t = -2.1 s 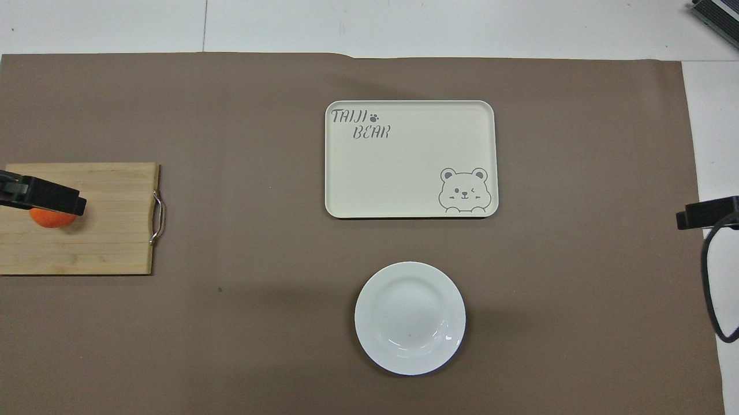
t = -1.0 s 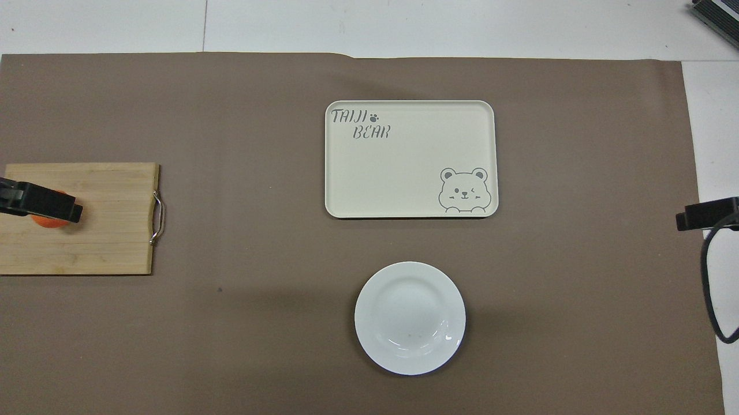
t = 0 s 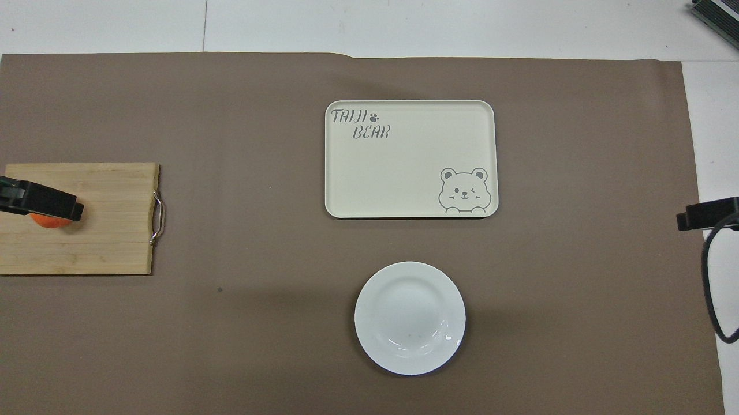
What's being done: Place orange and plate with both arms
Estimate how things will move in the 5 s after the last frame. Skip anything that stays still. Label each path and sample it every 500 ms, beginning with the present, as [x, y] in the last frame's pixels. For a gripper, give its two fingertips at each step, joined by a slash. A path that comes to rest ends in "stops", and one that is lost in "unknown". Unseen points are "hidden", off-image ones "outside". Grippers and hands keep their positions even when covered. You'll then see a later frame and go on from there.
orange: [53, 209] [53, 209] [53, 209] [53, 209] [53, 209] [53, 209] [53, 209] [53, 209] [54, 209] [75, 201] [156, 197]
robot's left gripper: [72, 211]/[7, 202] [72, 210]/[7, 201] [70, 202]/[5, 194] [23, 181]/outside [22, 166]/outside [42, 173]/outside [62, 192]/[20, 189] [71, 200]/[30, 198] [70, 203]/[35, 200] [84, 194]/[49, 188] [177, 196]/[144, 183]

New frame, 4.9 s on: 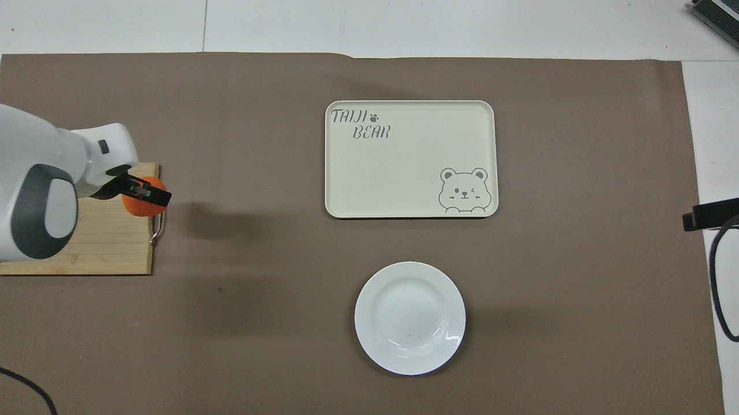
orange: [144, 196] [213, 205] [313, 241] hidden hidden [406, 324] stops
robot's left gripper: [159, 195]/[125, 182] [276, 216]/[242, 203] [380, 271]/[344, 257] [430, 317]/[396, 300] [430, 323]/[391, 304] [389, 288]/[346, 276] [310, 237]/[265, 229] [209, 216]/[162, 202] [126, 205]/[68, 191] [83, 201]/[18, 189] [79, 198]/[15, 187]
robot's right gripper: outside/[690, 223] outside/[690, 223] outside/[690, 223] outside/[690, 223] outside/[690, 223] outside/[690, 223] outside/[682, 226] [686, 228]/[634, 226] [609, 229]/[571, 226] [559, 244]/[531, 243] [532, 268]/[506, 269]

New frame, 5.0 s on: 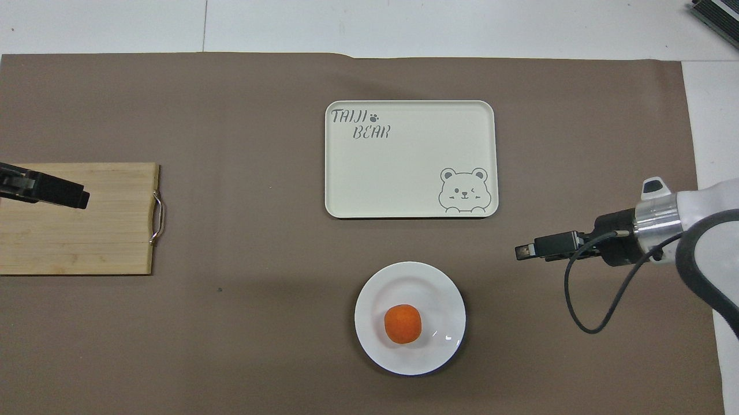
orange: [402, 324] [402, 324] [402, 324] [402, 324] [402, 324] [402, 324] [402, 324] [397, 323] [395, 325] [390, 308] [385, 278]
white round plate: [410, 318] [410, 318] [410, 318] [410, 318] [410, 318] [410, 318] [410, 318] [406, 318] [404, 318] [400, 302] [395, 272]
robot's left gripper: [79, 198]/[15, 187] [88, 206]/[26, 195] [87, 212]/[24, 201] [85, 212]/[23, 201] [84, 204]/[22, 194] [85, 205]/[22, 195] [85, 205]/[22, 194] [86, 204]/[24, 193] [88, 204]/[26, 193] stops
robot's right gripper: [532, 268]/[506, 268] [516, 285]/[493, 288] [488, 296]/[466, 298] [479, 309]/[459, 310] [465, 319]/[445, 319] [454, 324]/[433, 325] [445, 325]/[435, 326] [440, 326]/[439, 326] [438, 322]/[437, 322] [435, 313]/[434, 313] [432, 286]/[431, 286]

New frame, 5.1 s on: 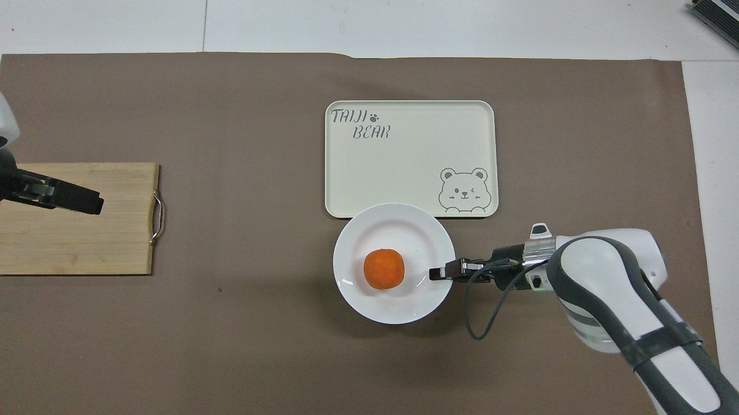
orange: [383, 269] [416, 211] [415, 183] [401, 149] [383, 145] [382, 138] [392, 132] stops
white round plate: [394, 263] [426, 207] [426, 180] [413, 147] [401, 147] [402, 151] stops
robot's right gripper: [432, 277]/[430, 277] [461, 226]/[460, 225] [464, 185]/[463, 184] [446, 160]/[445, 158] [434, 164]/[433, 163] [435, 168]/[434, 167] [441, 171]/[434, 166] [474, 167]/[451, 151] [521, 157]/[487, 154] [569, 158]/[526, 158] [617, 177]/[568, 174]

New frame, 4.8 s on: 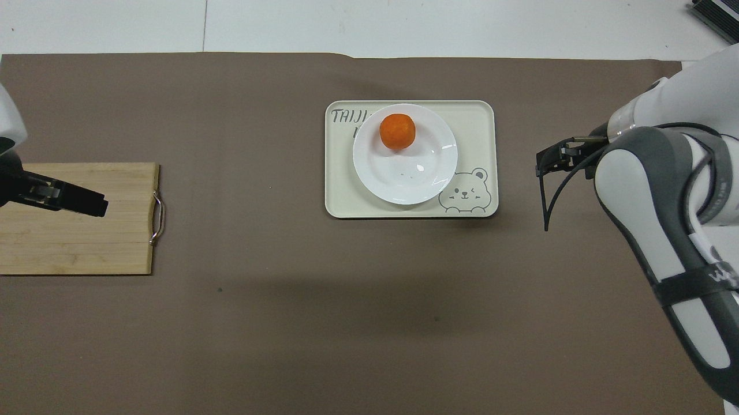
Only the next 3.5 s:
robot's left gripper: [97, 206]/[35, 194] [97, 209]/[35, 197] [93, 209]/[31, 197] [93, 209]/[31, 197] [87, 209]/[25, 198] stops
robot's right gripper: [586, 173]/[541, 171] [654, 194]/[602, 188] [698, 222]/[646, 216] outside/[691, 214] outside/[717, 212] outside/[693, 226] outside/[681, 231] outside/[681, 230]

